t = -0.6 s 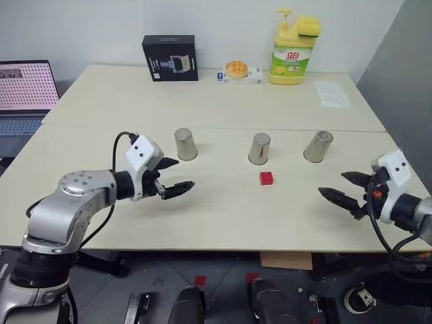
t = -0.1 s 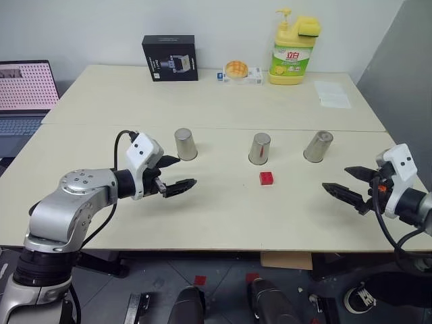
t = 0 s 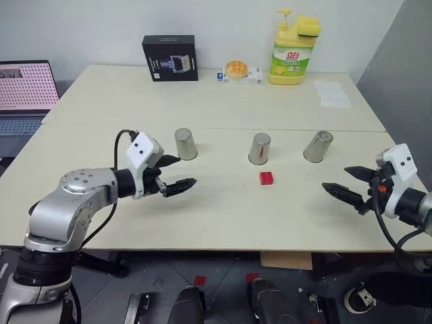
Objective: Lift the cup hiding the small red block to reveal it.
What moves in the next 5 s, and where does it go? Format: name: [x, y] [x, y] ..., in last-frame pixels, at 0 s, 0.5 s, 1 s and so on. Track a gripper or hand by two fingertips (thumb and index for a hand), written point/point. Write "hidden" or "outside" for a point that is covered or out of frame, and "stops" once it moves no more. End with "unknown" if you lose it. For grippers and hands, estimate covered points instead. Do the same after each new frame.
steel cup: [260, 148] [260, 148] [260, 148] [260, 148] [262, 155] [283, 163] [325, 159] [323, 157] [323, 156] [327, 153] [348, 144]
steel cup: [318, 146] [318, 146] [318, 146] [318, 146] [318, 146] [303, 147] [265, 148] stops
left gripper: [180, 159]/[196, 180] [183, 159]/[199, 180] [186, 159]/[201, 180] [188, 161]/[203, 182] [188, 159]/[203, 181] [188, 157]/[204, 179] [190, 157]/[205, 178] [200, 159]/[214, 182] [241, 156]/[252, 184] [251, 151]/[264, 178] [253, 152]/[266, 179]
right gripper: [344, 169]/[322, 184] [344, 171]/[322, 186] [345, 173]/[322, 188] [346, 175]/[323, 190] [348, 175]/[325, 189] [350, 175]/[326, 189] [351, 176]/[327, 190] [345, 176]/[321, 189] [334, 161]/[309, 167] [336, 147]/[313, 154] [357, 138]/[337, 141]
hand on the left: outside outside outside outside [271, 163]/[250, 161] [292, 169]/[269, 169] [333, 162]/[311, 160] [330, 155]/[304, 159] outside outside outside
hand on the right: outside outside outside outside [348, 146]/[335, 149] [309, 144]/[291, 150] [271, 146]/[253, 150] [324, 156]/[306, 177] outside outside outside

